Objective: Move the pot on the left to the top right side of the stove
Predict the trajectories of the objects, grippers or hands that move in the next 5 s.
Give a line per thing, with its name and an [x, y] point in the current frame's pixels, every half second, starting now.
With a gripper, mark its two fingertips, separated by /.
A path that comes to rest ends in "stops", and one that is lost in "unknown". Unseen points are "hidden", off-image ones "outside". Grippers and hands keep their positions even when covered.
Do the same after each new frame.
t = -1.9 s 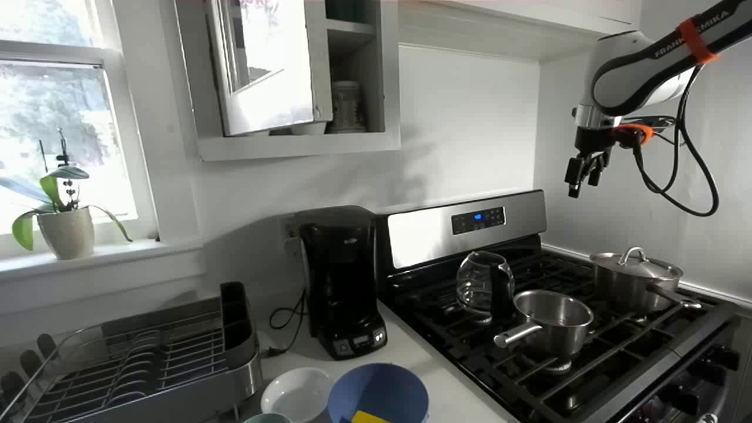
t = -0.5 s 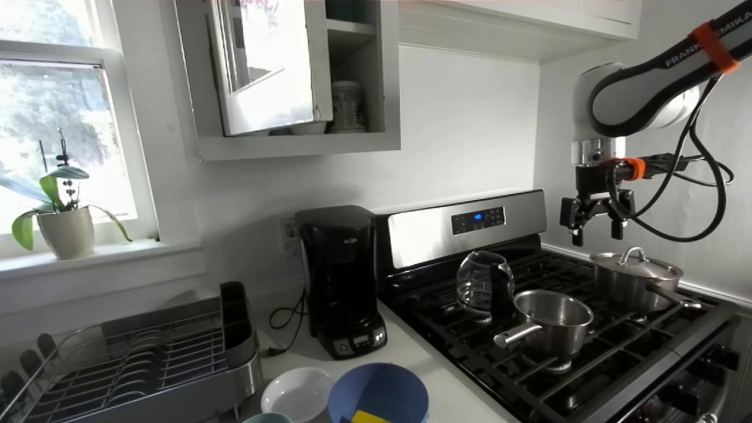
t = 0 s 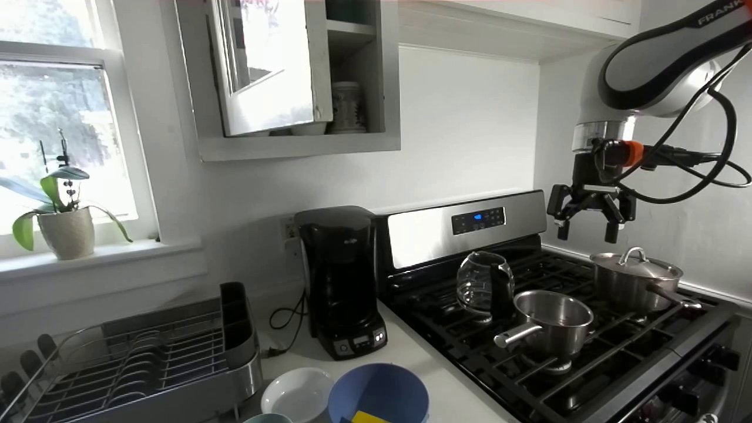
gripper: [609, 241]/[564, 239] [609, 243]/[565, 241] [590, 267]/[539, 259] [567, 292]/[518, 278] [555, 319]/[509, 303] [555, 341]/[515, 326] [540, 343]/[525, 337] [527, 325]/[526, 324] [535, 317]/[534, 317] [542, 330]/[542, 330] [550, 354]/[550, 354]

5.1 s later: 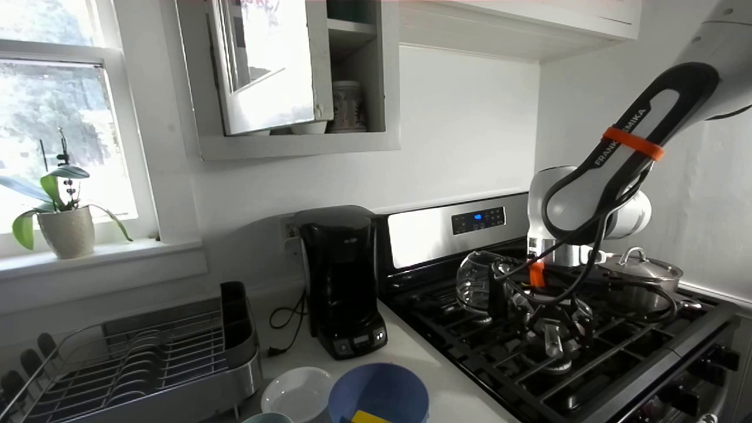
small steel saucepan: [555, 325] [555, 327] [555, 327] [555, 327] [556, 327] [554, 326] [551, 325] [549, 323] [540, 311] stops
gripper: [551, 356]/[551, 356] [559, 364]/[543, 361] [564, 350]/[523, 340] [562, 329]/[517, 320] [556, 331]/[523, 324] [555, 331]/[524, 324] [553, 333]/[531, 328] [550, 333]/[535, 329] [543, 316]/[527, 312] [543, 304]/[528, 300] [546, 311]/[530, 308]

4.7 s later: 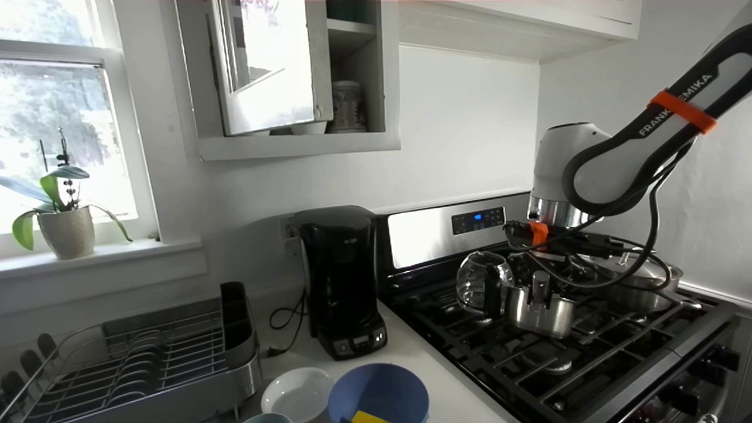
small steel saucepan: [541, 305] [541, 311] [541, 314] [540, 311] [541, 317] [543, 320] [550, 313] [554, 307] [555, 300] [552, 288] [553, 285]
gripper: [545, 305]/[529, 302] [546, 318]/[531, 314] [547, 320]/[531, 318] [543, 317]/[527, 315] [546, 332]/[530, 330] [547, 331]/[532, 328] [553, 325]/[538, 322] [562, 316]/[547, 314] [572, 308]/[558, 309] [569, 288]/[556, 290] [571, 284]/[559, 285]

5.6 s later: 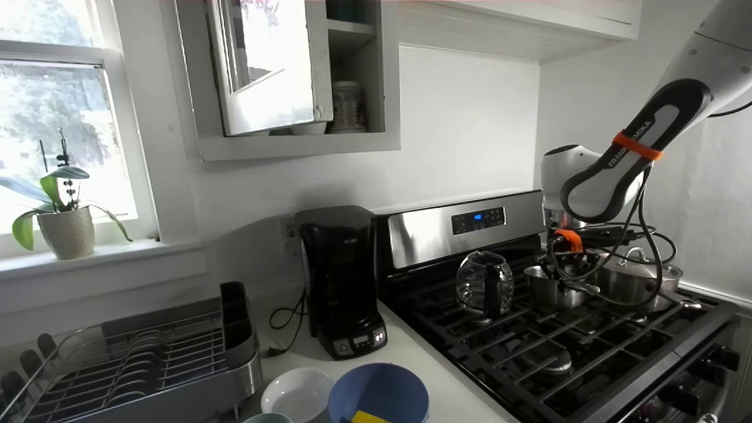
small steel saucepan: [557, 286] [557, 286] [555, 286] [553, 282] [552, 279] [550, 275] [550, 269] [553, 265] stops
gripper: [574, 289]/[562, 290] [574, 289]/[561, 290] [570, 289]/[558, 290] [571, 290]/[558, 291] [572, 289]/[560, 291] [560, 281]/[548, 282] [550, 273]/[539, 274] [546, 266]/[536, 266] [554, 262]/[544, 261] stops

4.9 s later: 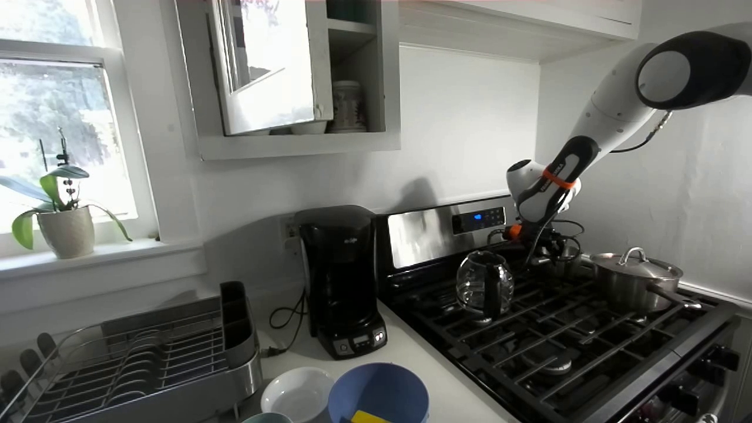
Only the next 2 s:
gripper: [556, 263]/[545, 261] [567, 264]/[541, 262] [565, 254]/[534, 255] [581, 232]/[548, 238] [622, 214]/[593, 225]

